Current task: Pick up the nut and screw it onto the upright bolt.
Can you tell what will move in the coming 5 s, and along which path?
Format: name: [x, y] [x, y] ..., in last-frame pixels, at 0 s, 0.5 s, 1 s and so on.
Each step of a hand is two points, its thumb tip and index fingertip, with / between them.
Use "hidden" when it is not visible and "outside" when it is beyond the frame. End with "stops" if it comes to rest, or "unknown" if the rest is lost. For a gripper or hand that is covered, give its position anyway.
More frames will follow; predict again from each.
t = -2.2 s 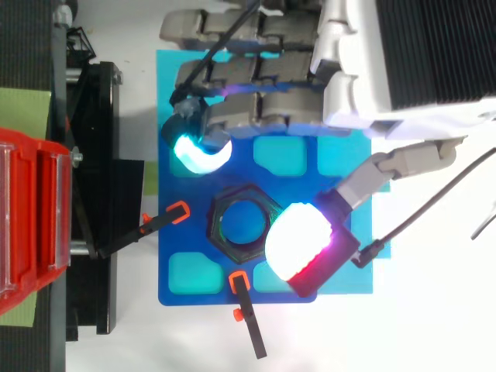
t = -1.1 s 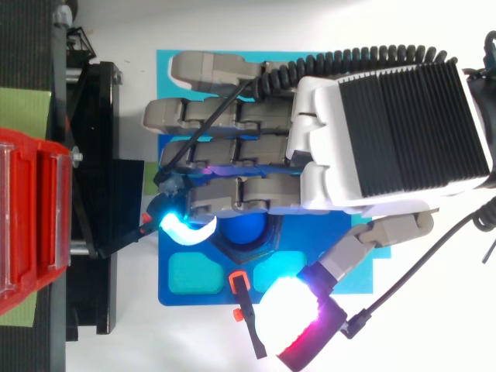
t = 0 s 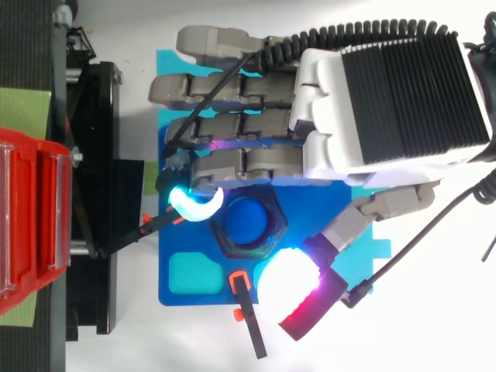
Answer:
five-fingered robot hand: [276, 305]/[196, 208] [283, 280]/[211, 188] [290, 252]/[239, 169] [281, 276]/[209, 190] [272, 300]/[179, 211] [273, 305]/[175, 219] [282, 298]/[189, 219] [287, 265]/[212, 191] [292, 238]/[232, 165] [295, 241]/[215, 164] [291, 283]/[184, 201]

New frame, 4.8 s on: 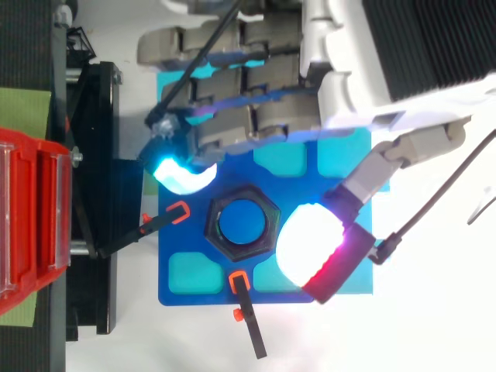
five-fingered robot hand: [295, 267]/[185, 181] [285, 307]/[183, 231] [287, 288]/[189, 215] [298, 258]/[226, 188] [310, 229]/[263, 162] [310, 229]/[224, 155] [294, 256]/[187, 178] [267, 303]/[167, 227] [266, 311]/[171, 236] [270, 303]/[180, 230] [273, 295]/[188, 223]

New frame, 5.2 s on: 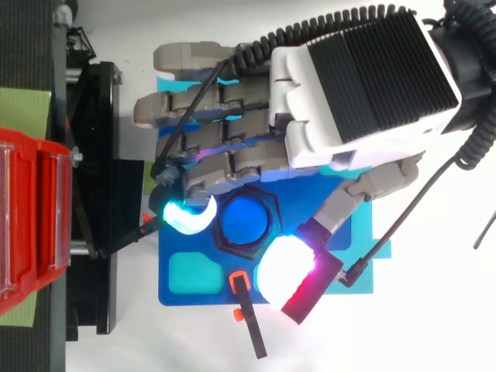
five-fingered robot hand: [274, 292]/[191, 221] [288, 252]/[215, 184] [305, 225]/[254, 161] [307, 239]/[197, 158] [297, 250]/[185, 174] [285, 261]/[183, 194] [277, 266]/[188, 206] [284, 246]/[216, 185] [291, 226]/[244, 163] [293, 211]/[212, 150] [281, 242]/[177, 176]

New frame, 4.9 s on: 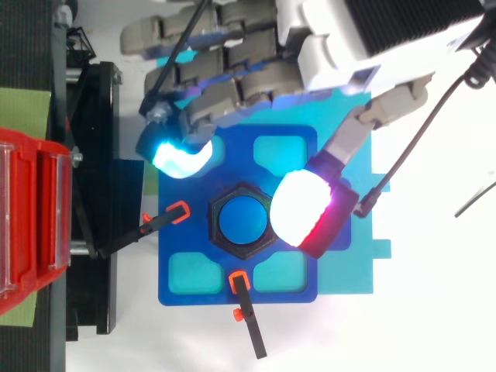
five-fingered robot hand: [286, 229]/[182, 164] [263, 292]/[159, 222] [267, 299]/[176, 233] [273, 289]/[189, 223] [285, 258]/[210, 194] [292, 236]/[207, 169] [295, 226]/[184, 154] [275, 258]/[166, 194] [271, 274]/[176, 212] [275, 267]/[195, 206] [283, 245]/[219, 179]

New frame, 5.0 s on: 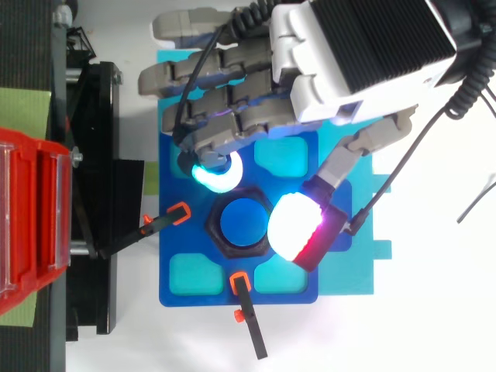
five-fingered robot hand: [283, 245]/[219, 179] [282, 250]/[201, 184] [280, 254]/[184, 190] [279, 259]/[167, 195] [286, 265]/[186, 208] [287, 259]/[202, 201] [292, 243]/[219, 181] [298, 229]/[235, 168] [304, 217]/[204, 144] [290, 244]/[182, 175] [283, 269]/[184, 205]

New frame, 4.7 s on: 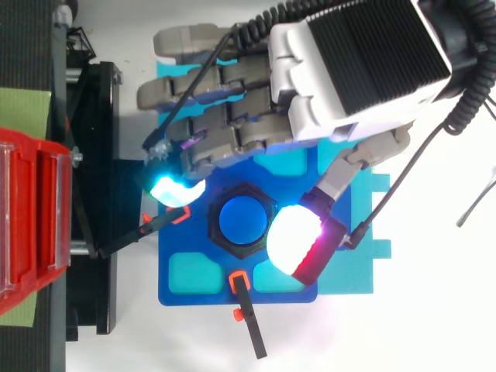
five-fingered robot hand: [283, 258]/[177, 194] [283, 276]/[188, 212] [284, 266]/[200, 203] [291, 255]/[200, 186] [298, 244]/[196, 169] [300, 241]/[189, 167] [296, 248]/[184, 188] [301, 249]/[199, 192] [307, 245]/[213, 185] [314, 241]/[228, 179] [319, 239]/[236, 174]

